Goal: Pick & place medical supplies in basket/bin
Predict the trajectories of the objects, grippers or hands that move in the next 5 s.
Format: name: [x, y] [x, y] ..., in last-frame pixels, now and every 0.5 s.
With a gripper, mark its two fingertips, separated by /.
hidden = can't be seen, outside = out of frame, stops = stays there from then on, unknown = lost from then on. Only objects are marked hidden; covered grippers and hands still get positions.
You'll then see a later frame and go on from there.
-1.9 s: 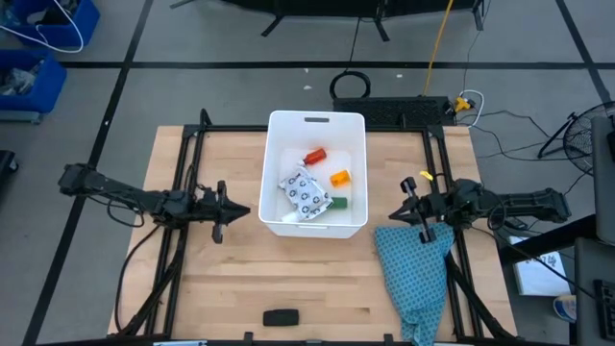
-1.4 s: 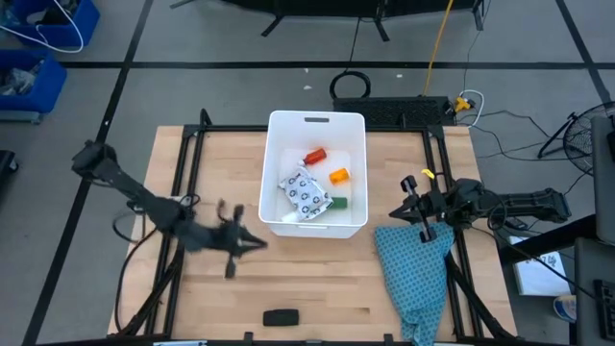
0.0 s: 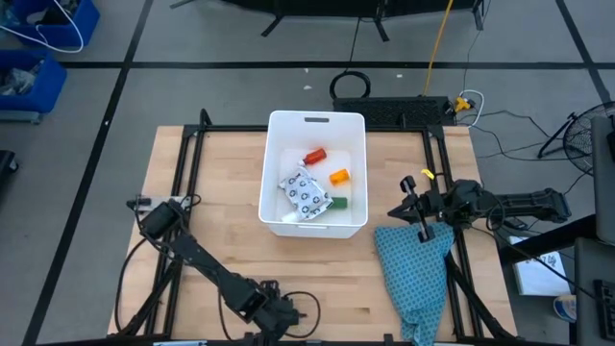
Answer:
black bandage roll: [281, 317] [283, 317] [282, 299] [250, 239] [242, 205] [249, 166] [314, 155] [325, 170] [330, 178] stops
orange pill bottle: [339, 177] [339, 177] [339, 177] [339, 177] [339, 177] [339, 177] [339, 177] [339, 178] [340, 178] [341, 168] [341, 161]
robot's left gripper: [279, 308]/[276, 336] [282, 313]/[279, 334] [275, 298]/[274, 303] [253, 236]/[254, 241] [245, 206]/[245, 211] [245, 167]/[246, 171] [315, 154]/[317, 159] [329, 172]/[330, 176] [325, 178]/[327, 182] [326, 173]/[329, 190] [312, 159]/[313, 174]

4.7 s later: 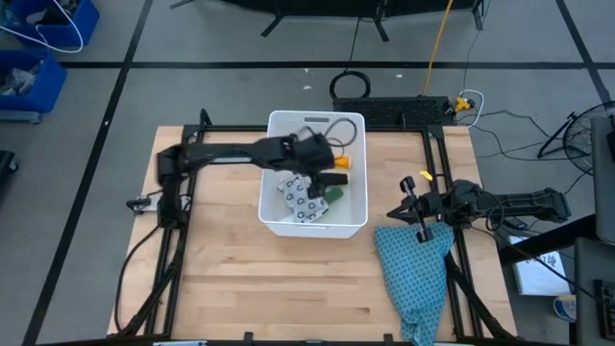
robot's left gripper: [326, 163]/[329, 183] [289, 179]/[289, 180] [249, 205]/[249, 205] [243, 209]/[243, 209] stops

